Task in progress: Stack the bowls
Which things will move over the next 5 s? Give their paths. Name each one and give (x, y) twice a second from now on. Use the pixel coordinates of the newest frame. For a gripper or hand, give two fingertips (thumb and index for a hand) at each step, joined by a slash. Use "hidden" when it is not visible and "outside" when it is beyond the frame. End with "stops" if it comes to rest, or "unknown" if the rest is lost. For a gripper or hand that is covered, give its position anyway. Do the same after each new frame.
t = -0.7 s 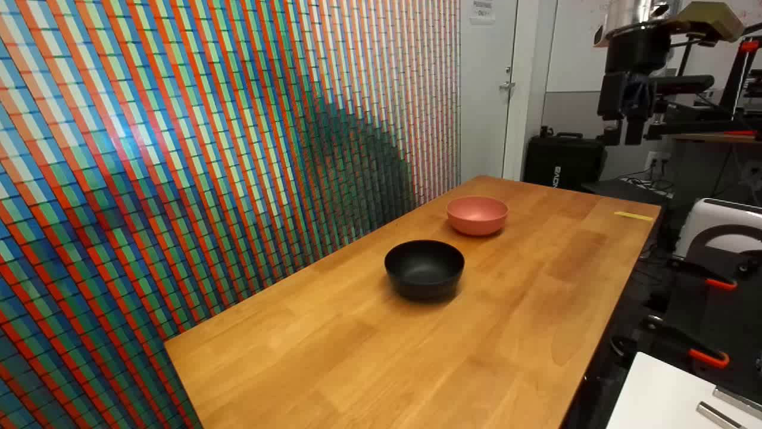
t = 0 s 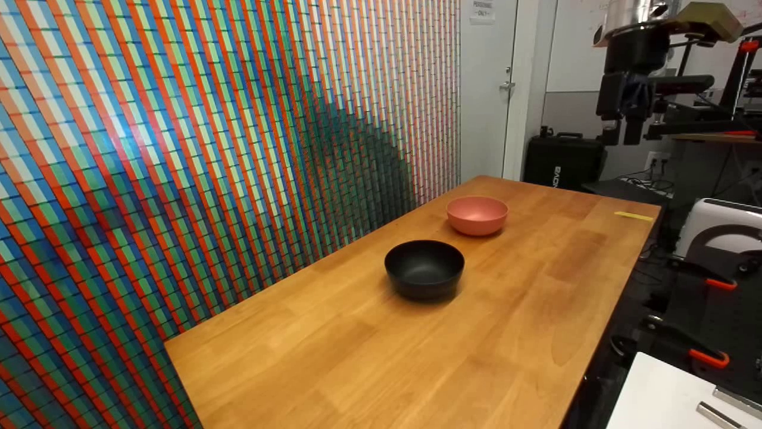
pink bowl: (477, 216) (477, 216) (477, 216) (477, 216) (478, 217) (479, 219) (480, 221) (480, 217) (473, 205) (460, 201) (452, 217)
human hand: outside outside (692, 196)/(686, 215) (675, 234)/(675, 250) (671, 250)/(675, 263) (674, 252)/(678, 266) (676, 253)/(680, 269) (702, 225)/(702, 240) (729, 199)/(728, 218) (747, 199)/(743, 218) (746, 201)/(743, 215)
gripper: (631, 144)/(611, 146) (566, 115)/(545, 120) (521, 130)/(499, 142) (497, 180)/(479, 197) (481, 216)/(468, 237) (480, 230)/(471, 252) (474, 240)/(471, 249) (473, 237)/(472, 240) (463, 217)/(462, 220) (454, 214)/(453, 217) (443, 233)/(442, 235)

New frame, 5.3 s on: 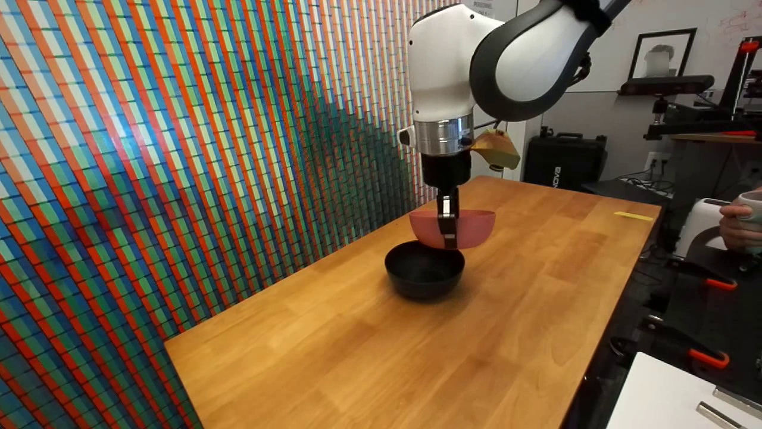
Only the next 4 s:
pink bowl: (452, 228) (444, 223) (431, 230) (423, 255) stops
human hand: (738, 200)/(750, 211) (738, 199)/(752, 209) (733, 200)/(744, 211) (710, 197)/(716, 213) (719, 166)/(724, 181) (743, 141)/(741, 153) outside outside outside
gripper: (451, 244)/(451, 246) (446, 239)/(446, 241) (432, 237)/(432, 241) (428, 227)/(428, 246) (452, 203)/(445, 223) (485, 146)/(469, 158) (506, 102)/(486, 109) (513, 92)/(492, 98) (513, 92)/(493, 98)

